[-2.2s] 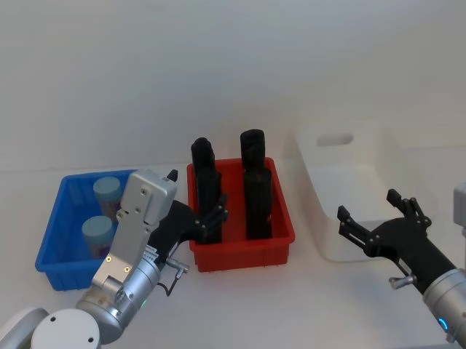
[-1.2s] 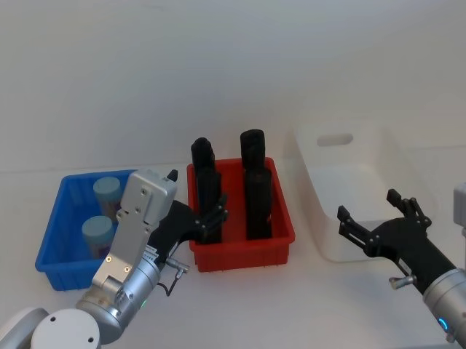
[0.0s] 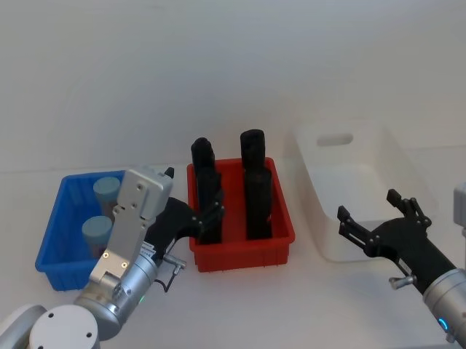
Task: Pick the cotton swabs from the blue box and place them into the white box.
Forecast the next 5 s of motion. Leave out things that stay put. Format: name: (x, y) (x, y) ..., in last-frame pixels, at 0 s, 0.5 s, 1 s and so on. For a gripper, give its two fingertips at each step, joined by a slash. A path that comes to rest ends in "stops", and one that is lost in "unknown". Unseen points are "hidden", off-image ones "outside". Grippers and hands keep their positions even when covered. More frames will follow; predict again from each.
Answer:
cotton swab jar with blue lid: (99, 238) (99, 238) hidden hidden (99, 238) (101, 238) (104, 233) (113, 218) (131, 197) (163, 184) (190, 181)
robot's left gripper: (170, 174)/(217, 195) (141, 176)/(188, 191) (108, 190)/(153, 198) (90, 205)/(134, 211) (78, 216)/(122, 220) (76, 221)/(118, 225) (89, 221)/(117, 222) (94, 197)/(122, 201) (116, 171)/(144, 180) (151, 157)/(178, 170) (187, 150)/(213, 167)

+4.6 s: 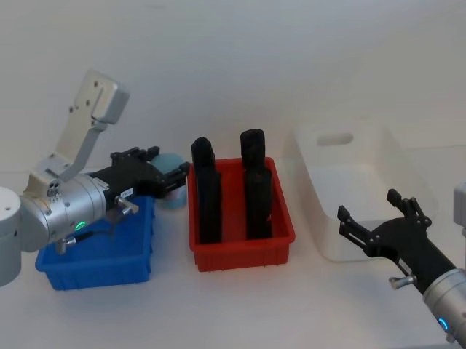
cotton swab jar with blue lid: (170, 182) (195, 181) (211, 181) (215, 181) (216, 181) (216, 181) (216, 181) (216, 181) (216, 179) (218, 176) (249, 164)
robot's left gripper: (158, 155)/(184, 169) (191, 149)/(216, 167) (202, 148)/(227, 166) (206, 148)/(230, 166) (206, 148)/(231, 166) (206, 148)/(231, 166) (206, 148)/(231, 166) (206, 148)/(231, 166) (206, 148)/(230, 166) (200, 144)/(237, 172) (200, 144)/(237, 172)
robot's right gripper: (341, 211)/(388, 194) (341, 211)/(388, 194) (330, 214)/(375, 194) (295, 221)/(335, 193) (257, 224)/(292, 189) (234, 221)/(265, 184) (219, 213)/(249, 178) (205, 209)/(232, 177) (201, 201)/(219, 180) (203, 197)/(222, 177) (231, 185)/(251, 167)

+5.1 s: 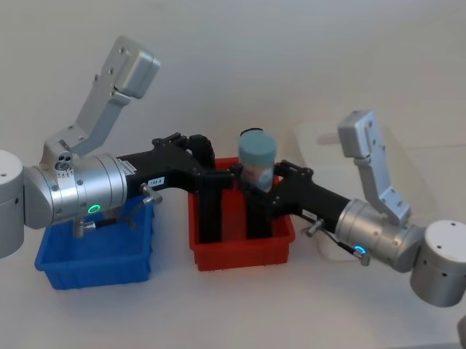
cotton swab jar with blue lid: (257, 161) (317, 151) (374, 148) (384, 193) (388, 221) (378, 217) stops
robot's left gripper: (200, 144)/(237, 172) (200, 144)/(237, 172) (200, 144)/(237, 172) (200, 144)/(237, 172) (200, 144)/(237, 172) (200, 144)/(237, 172) (200, 144)/(237, 172) (197, 147)/(235, 175) (190, 156)/(231, 183) (182, 166)/(226, 191) (175, 176)/(222, 198)
robot's right gripper: (242, 181)/(263, 164) (300, 167)/(323, 155) (355, 163)/(380, 155) (375, 174)/(399, 169) (371, 177)/(408, 169) (376, 158)/(416, 151) (386, 139)/(427, 131) (380, 148)/(422, 139) (365, 171)/(409, 159) (351, 195)/(396, 180) (341, 211)/(388, 194)

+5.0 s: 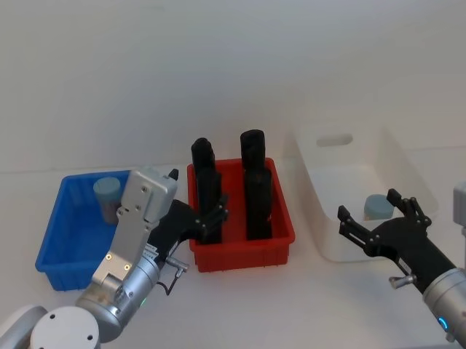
black folded umbrella: (258, 204) (258, 204) (258, 204) (258, 204) (258, 204) (258, 204) (258, 204) (259, 203) (260, 201) (270, 184) (286, 157)
robot's right gripper: (341, 211)/(388, 194) (341, 211)/(388, 194) (339, 210)/(385, 192) (319, 204)/(360, 183) (287, 195)/(323, 171) (265, 195)/(296, 170) (246, 205)/(272, 177) (240, 205)/(265, 178) (246, 194)/(262, 178) (253, 172)/(266, 160) (272, 142)/(288, 131)

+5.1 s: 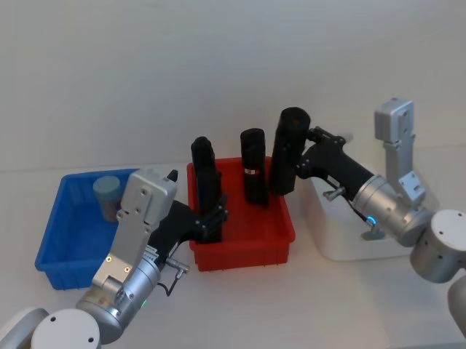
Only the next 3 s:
black folded umbrella: (289, 151) (328, 142) (361, 161) (366, 186) (361, 204) stops
robot's right gripper: (280, 137)/(296, 127) (319, 126)/(337, 118) (352, 143)/(371, 137) (358, 164)/(381, 157) (350, 170)/(391, 158) (353, 163)/(395, 150) (357, 155)/(400, 141)

